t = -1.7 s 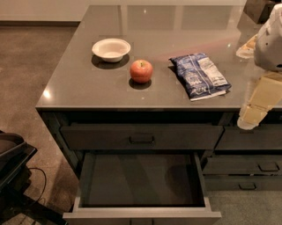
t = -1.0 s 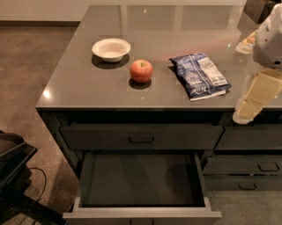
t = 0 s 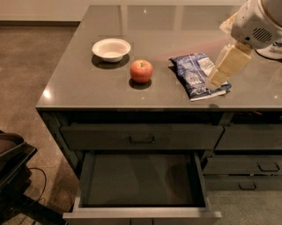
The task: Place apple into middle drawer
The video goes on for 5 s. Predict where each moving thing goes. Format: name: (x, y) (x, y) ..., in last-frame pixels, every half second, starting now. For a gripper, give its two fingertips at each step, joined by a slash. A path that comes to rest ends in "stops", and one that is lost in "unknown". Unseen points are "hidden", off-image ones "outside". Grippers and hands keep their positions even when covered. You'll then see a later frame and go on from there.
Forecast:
robot gripper: (210, 86)/(222, 27) (182, 89)/(196, 36) (169, 90)/(185, 41) (164, 91)/(181, 43) (156, 90)/(174, 45) (144, 89)/(161, 49) (141, 89)/(159, 51) (141, 88)/(160, 51) (138, 86)/(156, 50) (135, 84)/(152, 52) (132, 83)/(149, 53)

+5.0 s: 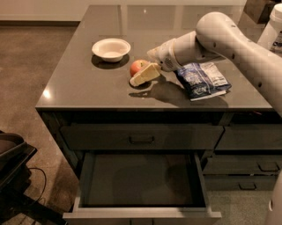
red apple: (141, 71) (141, 71) (141, 70) (143, 72) (151, 79) (158, 88) (165, 102) (168, 119) (164, 153) (163, 168) (162, 175)
robot gripper: (132, 83)/(149, 53) (132, 80)/(145, 56) (132, 78)/(142, 59) (134, 78)/(142, 62) (140, 86)/(149, 68) (146, 95)/(156, 76) (151, 109)/(162, 90) (153, 126)/(164, 108) (151, 159)/(162, 142) (150, 172)/(163, 159) (150, 178)/(162, 166)

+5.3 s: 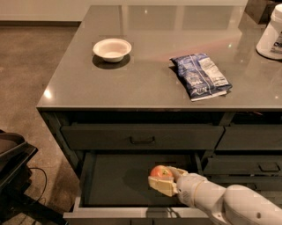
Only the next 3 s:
red apple: (162, 177) (158, 181) (155, 184) (153, 187) (151, 190) (152, 190) (153, 189)
robot gripper: (149, 179)/(162, 167) (147, 182)/(159, 173) (145, 185)/(156, 177) (144, 187)/(154, 180) (142, 190)/(152, 183) (142, 190)/(153, 183) (143, 189)/(155, 182)

